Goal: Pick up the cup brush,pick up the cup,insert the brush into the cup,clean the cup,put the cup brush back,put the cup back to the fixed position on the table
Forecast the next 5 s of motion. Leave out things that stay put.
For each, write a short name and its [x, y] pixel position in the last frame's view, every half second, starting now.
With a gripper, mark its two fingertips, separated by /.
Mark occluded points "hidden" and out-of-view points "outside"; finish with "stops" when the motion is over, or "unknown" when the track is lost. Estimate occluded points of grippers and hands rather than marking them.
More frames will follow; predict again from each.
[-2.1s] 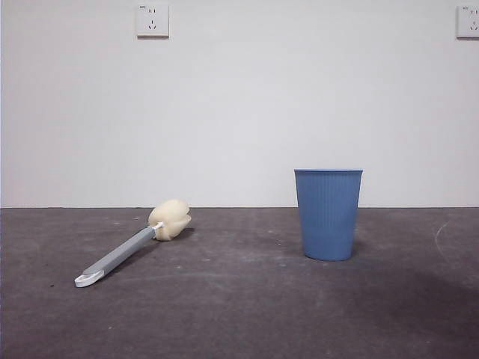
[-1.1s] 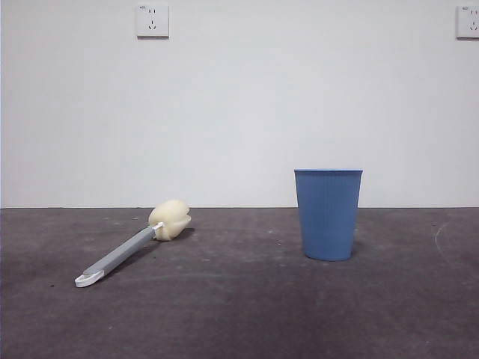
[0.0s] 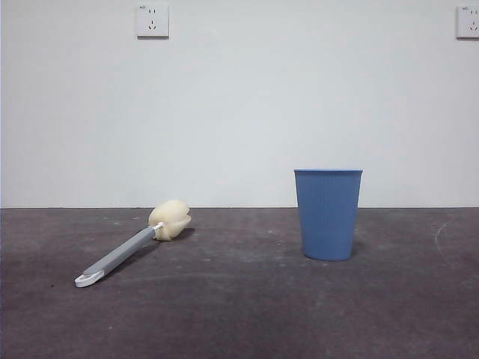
sponge cup brush with gray handle: [139, 239] [139, 239] [139, 239] [139, 239] [140, 239] [144, 240] [157, 240] [153, 209] [136, 147] [114, 87] [113, 85]
left gripper: outside outside [23, 135]/[82, 112] [76, 245]/[148, 248] [78, 267]/[144, 275] [98, 267]/[125, 276] [102, 268]/[120, 277] [97, 233]/[115, 242] [63, 169]/[80, 175] [21, 107]/[36, 112] [17, 104]/[31, 108]
right gripper: outside outside outside outside outside outside outside outside outside [362, 185]/[423, 214] [318, 226]/[376, 239]

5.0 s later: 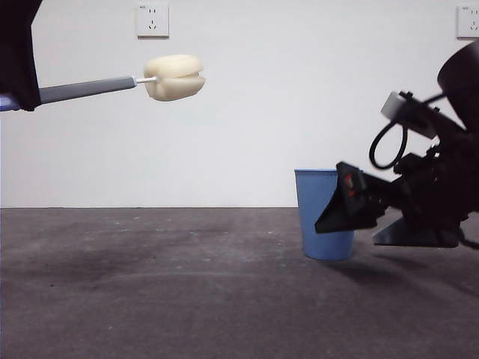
sponge cup brush with gray handle: [113, 85] [113, 85] [114, 85] [115, 89] [120, 104] [154, 137] [186, 156] [223, 171] [175, 171] [155, 164] [209, 177]
blue ribbed cup: [328, 213] [328, 213] [327, 213] [330, 204] [354, 179] [370, 156] [360, 153] [334, 174] [320, 185] stops
left gripper: [17, 104]/[31, 108] [17, 104]/[32, 108] [18, 104]/[32, 108] [15, 106]/[26, 111] [0, 113]/[0, 120] [9, 148]/[15, 155] [39, 168]/[44, 177] [94, 171]/[98, 180] [44, 158]/[45, 167] [4, 149]/[5, 157] [73, 173]/[76, 182]
right gripper: [316, 228]/[373, 240] [302, 234]/[356, 240] [290, 227]/[341, 234] [302, 230]/[344, 231] [347, 223]/[384, 206] [393, 201]/[396, 187] [393, 198]/[378, 183] [375, 216]/[355, 198] [363, 227]/[342, 208] [360, 227]/[340, 208] [364, 225]/[343, 207]

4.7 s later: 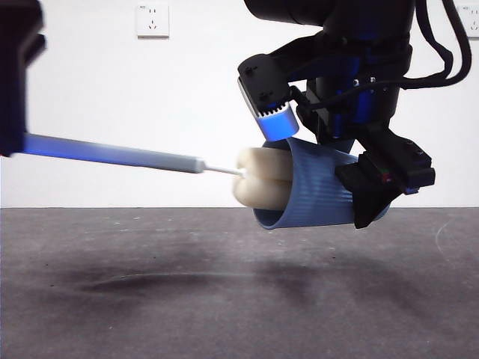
sponge cup brush with gray handle: [166, 161] [233, 187] [165, 179] [79, 120] [117, 120] [138, 194] [144, 234] [143, 240] stops
blue ribbed cup: [318, 183] [322, 184] [318, 183] [311, 177] [326, 2] hidden hidden hidden [308, 63] [304, 134] [308, 203]
left gripper: [6, 147]/[9, 155] [112, 189]/[115, 198] [9, 178]/[11, 187] outside [40, 138]/[54, 143] [82, 220]/[100, 227] [97, 261]/[117, 268] [95, 269]/[147, 269] [86, 192]/[150, 180] [49, 111]/[108, 89] [22, 77]/[79, 49]
right gripper: [360, 227]/[341, 208] [367, 224]/[345, 206] [357, 229]/[339, 210] [345, 228]/[335, 209] outside outside outside outside [275, 100]/[333, 99] [276, 166]/[324, 164] [285, 230]/[323, 227]

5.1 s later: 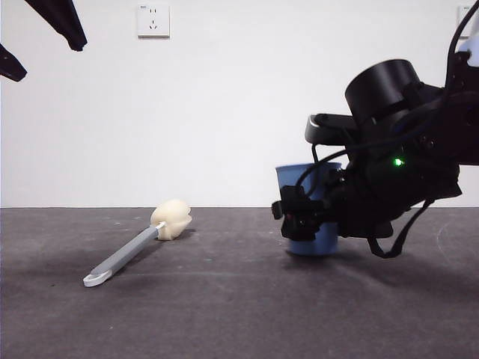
left gripper: [22, 77]/[79, 49] [21, 78]/[79, 49] [16, 81]/[74, 53] [16, 81]/[74, 54] [10, 86]/[65, 59] [11, 87]/[51, 67] [0, 95]/[28, 80] [0, 77]/[27, 60] outside outside outside
right gripper: [288, 235]/[326, 232] [290, 237]/[330, 236] [288, 249]/[344, 246] [335, 168]/[397, 191] outside outside outside outside outside outside outside

